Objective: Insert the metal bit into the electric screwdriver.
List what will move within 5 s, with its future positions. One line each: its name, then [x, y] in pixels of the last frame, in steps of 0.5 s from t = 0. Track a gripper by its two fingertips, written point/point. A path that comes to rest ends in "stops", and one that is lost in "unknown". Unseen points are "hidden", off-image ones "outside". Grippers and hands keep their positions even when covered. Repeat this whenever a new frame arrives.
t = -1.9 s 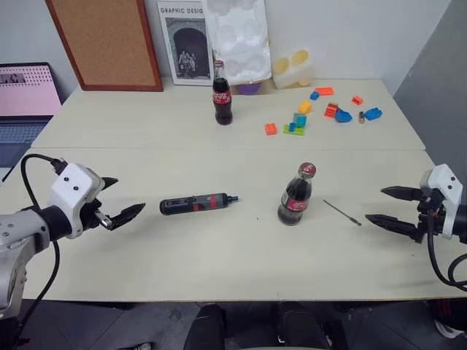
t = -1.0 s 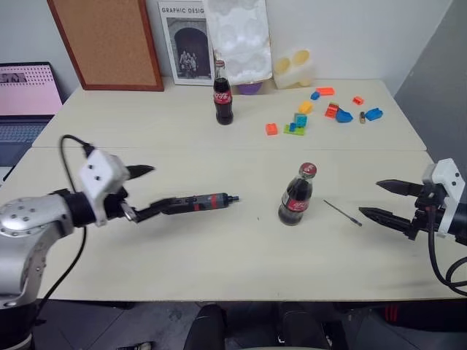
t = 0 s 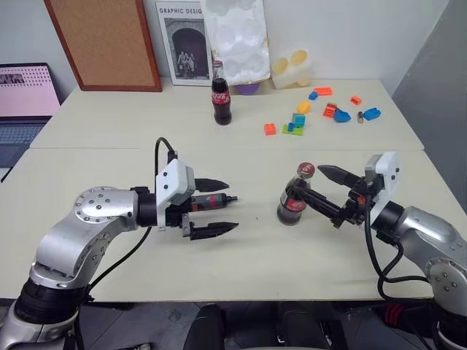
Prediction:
glass cola bottle: [296, 197] [296, 197] [298, 194] [304, 190] [340, 174] [379, 159] [397, 157] [412, 156] stops
left gripper: [229, 186]/[239, 224] [230, 185]/[240, 222] [236, 178]/[248, 215] [246, 173]/[258, 210] [263, 169]/[276, 206] [283, 163]/[297, 202] [293, 166]/[307, 203] [300, 167]/[312, 203] stops
right gripper: [317, 167]/[291, 187] [306, 163]/[285, 182] [308, 160]/[292, 174] [315, 153]/[302, 164] [351, 141]/[339, 150] [391, 128]/[379, 134] [413, 126]/[402, 131] [430, 126]/[420, 131] [435, 128]/[423, 134] [435, 129]/[412, 142] [441, 136]/[411, 146]

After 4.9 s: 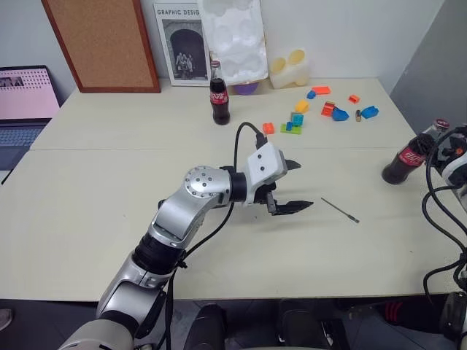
black electric screwdriver: [197, 203] [197, 203] [197, 203] [197, 203] [197, 203] [198, 201] [226, 178] [257, 160] [257, 167] [243, 172] [239, 175]
left gripper: [301, 166]/[314, 203] [293, 153]/[308, 190] [240, 173]/[250, 205] [200, 188]/[207, 216] [209, 189]/[218, 215] [215, 191]/[221, 211] [243, 164]/[251, 179] [268, 137]/[280, 150] [259, 144]/[274, 153] [241, 149]/[257, 158] [235, 153]/[252, 161]
right gripper: [438, 131]/[410, 142] [455, 157]/[417, 160] [367, 187]/[345, 207] [294, 212]/[283, 247] [283, 218]/[271, 252] [282, 219]/[268, 253] [294, 201]/[279, 234] [307, 169]/[288, 202] [304, 153]/[286, 188] [308, 162]/[292, 196] [333, 172]/[316, 199]

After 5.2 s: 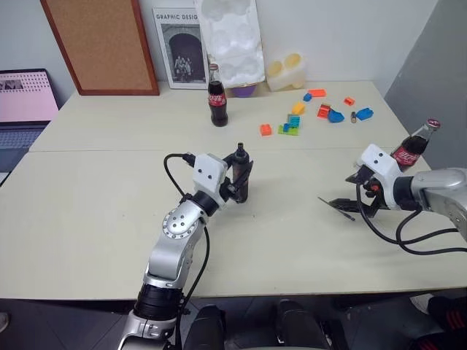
black electric screwdriver: [240, 174] [244, 173] [244, 174] [243, 174] [244, 173] [246, 172] [247, 173] [247, 174] [247, 175] [253, 175] [260, 174]
long metal bit: [338, 209] [338, 209] [337, 210] [334, 213] [333, 215] [335, 215] [336, 216] [336, 216] [337, 215] [324, 182] [310, 146]
left gripper: [236, 152]/[253, 161] [240, 151]/[257, 160] [241, 152]/[258, 161] [241, 152]/[258, 161] [243, 150]/[259, 160] [244, 150]/[260, 160] [245, 151]/[261, 160] [245, 152]/[261, 161] [245, 152]/[261, 162] [252, 151]/[268, 161] [259, 150]/[275, 160]
right gripper: [345, 179]/[328, 203] [341, 194]/[328, 212] [335, 206]/[331, 212] [333, 202]/[330, 206] [331, 199]/[328, 203] [336, 205]/[332, 209] [338, 210]/[334, 214] [339, 211]/[335, 216] [339, 213]/[336, 217] [325, 181]/[323, 184] [310, 147]/[308, 150]

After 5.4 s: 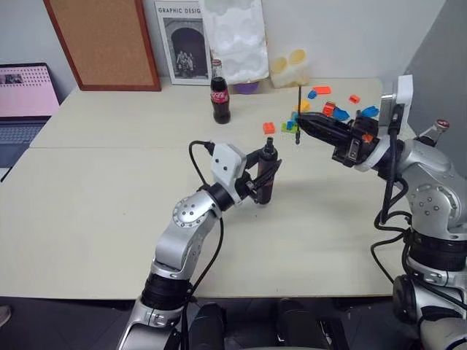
black electric screwdriver: [266, 174] [268, 182] [269, 188] stops
long metal bit: [298, 115] [294, 95] [286, 107] [280, 122] [279, 129] [278, 133] [279, 132] [282, 133] [282, 136] [279, 135] [282, 138]
left gripper: [265, 149]/[282, 160] [267, 157]/[284, 169] [268, 164]/[285, 177] [269, 167]/[285, 180] stops
right gripper: [297, 117]/[296, 120] [291, 97]/[290, 100] [283, 109]/[281, 112] [278, 123]/[277, 126] [277, 129]/[276, 132] [277, 133]/[275, 136] [277, 133]/[276, 136] [279, 135]/[277, 138] [279, 143]/[277, 147] [277, 144]/[275, 148] [278, 148]/[277, 152]

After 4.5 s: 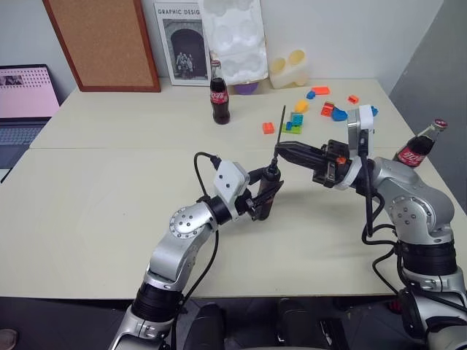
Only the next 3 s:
black electric screwdriver: [269, 191] [269, 192] [269, 192] [262, 175] [253, 153] [230, 154] [222, 170]
long metal bit: [279, 135] [282, 138] [285, 141] [285, 127] [286, 109] [277, 134] [269, 177]
left gripper: [268, 168]/[284, 181] [269, 168]/[285, 182] [270, 169]/[285, 183] [265, 154]/[279, 168] [258, 135]/[272, 150] [240, 141]/[245, 157] [236, 164]/[235, 181]
right gripper: [277, 144]/[275, 148] [278, 148]/[277, 152] [279, 152]/[278, 157] [292, 153]/[287, 167] [307, 153]/[298, 180] [313, 161]/[303, 194] [308, 165]/[297, 198]

